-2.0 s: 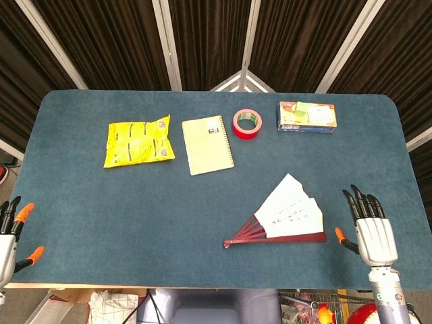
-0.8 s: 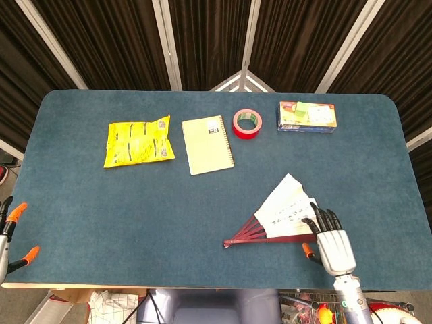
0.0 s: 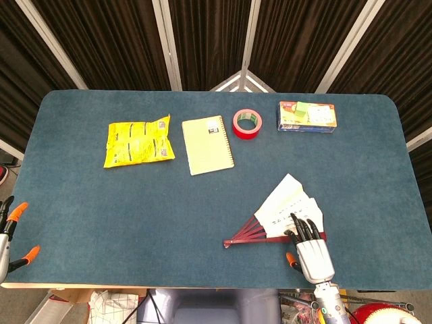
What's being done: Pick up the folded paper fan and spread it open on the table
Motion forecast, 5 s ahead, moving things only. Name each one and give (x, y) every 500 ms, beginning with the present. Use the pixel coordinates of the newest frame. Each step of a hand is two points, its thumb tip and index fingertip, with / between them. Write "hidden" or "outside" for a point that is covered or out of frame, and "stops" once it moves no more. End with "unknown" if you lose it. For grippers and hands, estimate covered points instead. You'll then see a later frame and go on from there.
white paper folding fan with red ribs: (285, 216) (285, 216) (285, 216) (285, 216) (287, 217) (288, 216) (287, 209) (292, 204) (277, 184) (252, 172) (224, 167)
left robot hand: (38, 247)/(26, 204) (38, 247)/(26, 203) (39, 247)/(28, 203) (39, 247)/(29, 204) (40, 247)/(30, 204) (41, 247)/(30, 204) (43, 247)/(33, 205) (45, 247)/(36, 205) (54, 244)/(49, 202) (71, 238)/(69, 198) (89, 233)/(87, 194)
right robot hand: (288, 254)/(285, 233) (285, 250)/(282, 232) (284, 247)/(282, 231) (282, 244)/(281, 231) (283, 244)/(283, 233) (283, 242)/(283, 232) (283, 232)/(283, 223) (283, 214)/(286, 207) (270, 197)/(273, 189) (245, 185)/(247, 177) (218, 183)/(218, 175)

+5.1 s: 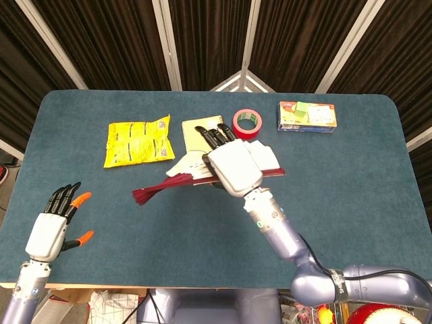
white paper folding fan with red ribs: (218, 167) (205, 177) (201, 181) (198, 186) (196, 190) (200, 187) (208, 174) (208, 165) (207, 162) (215, 168) (235, 174)
left robot hand: (92, 232)/(90, 194) (108, 221)/(102, 182) (129, 209)/(124, 171) (147, 205)/(148, 172) (153, 205)/(158, 181) (146, 200)/(147, 187) (130, 188)/(129, 178) (118, 178)/(118, 171) (118, 176)/(117, 170) (121, 177)/(121, 167) (120, 174)/(126, 148)
right robot hand: (212, 184)/(213, 175) (200, 194)/(201, 186) (196, 199)/(197, 191) (193, 204)/(194, 196) (191, 209)/(192, 201) (201, 204)/(203, 195) (224, 187)/(227, 179) (241, 181)/(244, 172) (252, 180)/(256, 172) (262, 184)/(265, 176) (278, 188)/(278, 180)

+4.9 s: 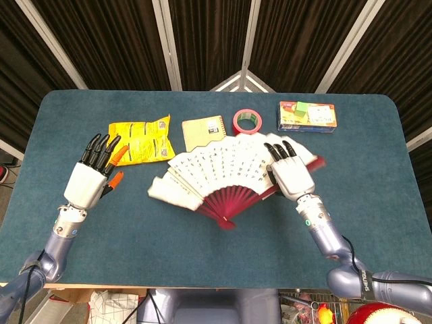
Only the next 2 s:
white paper folding fan with red ribs: (232, 176) (251, 169) (265, 169) (261, 173) (257, 180)
left robot hand: (121, 173)/(127, 147) (116, 179)/(120, 153) (94, 199)/(90, 168) (86, 203)/(81, 172) (84, 204)/(79, 172)
right robot hand: (273, 189)/(273, 181) (294, 184)/(297, 176) (318, 191)/(307, 138) (332, 185)/(325, 133) (351, 182)/(348, 132)

